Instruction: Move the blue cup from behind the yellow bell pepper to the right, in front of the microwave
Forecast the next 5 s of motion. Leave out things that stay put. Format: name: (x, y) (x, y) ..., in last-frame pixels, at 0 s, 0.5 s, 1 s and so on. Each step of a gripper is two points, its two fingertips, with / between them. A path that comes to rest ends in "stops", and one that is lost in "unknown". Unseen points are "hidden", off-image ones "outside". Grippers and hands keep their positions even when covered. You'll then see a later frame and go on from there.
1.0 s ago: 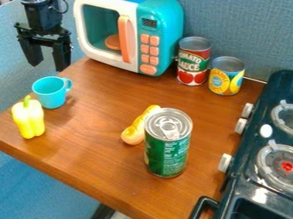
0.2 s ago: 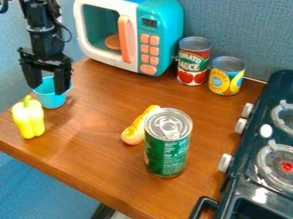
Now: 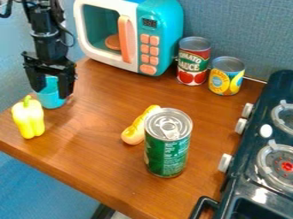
blue cup: (51, 92) (51, 93) (50, 93) (50, 92) (62, 84) (91, 67) (116, 68) (128, 80) (127, 91) (130, 93) (130, 94)
black robot gripper: (39, 90)/(65, 97) (43, 93)/(68, 99) (46, 96)/(70, 101) (51, 94)/(67, 98) (66, 84)/(74, 88) (93, 65)/(100, 69) (118, 66)/(125, 70) (129, 79)/(136, 84) (129, 93)/(135, 97) (131, 94)/(141, 98) (111, 89)/(131, 95)

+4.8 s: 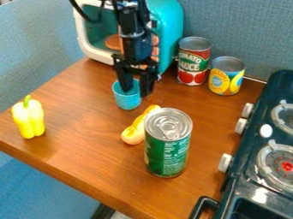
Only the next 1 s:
black robot gripper: (127, 91)/(146, 96) (87, 87)/(109, 94) (46, 82)/(72, 91)

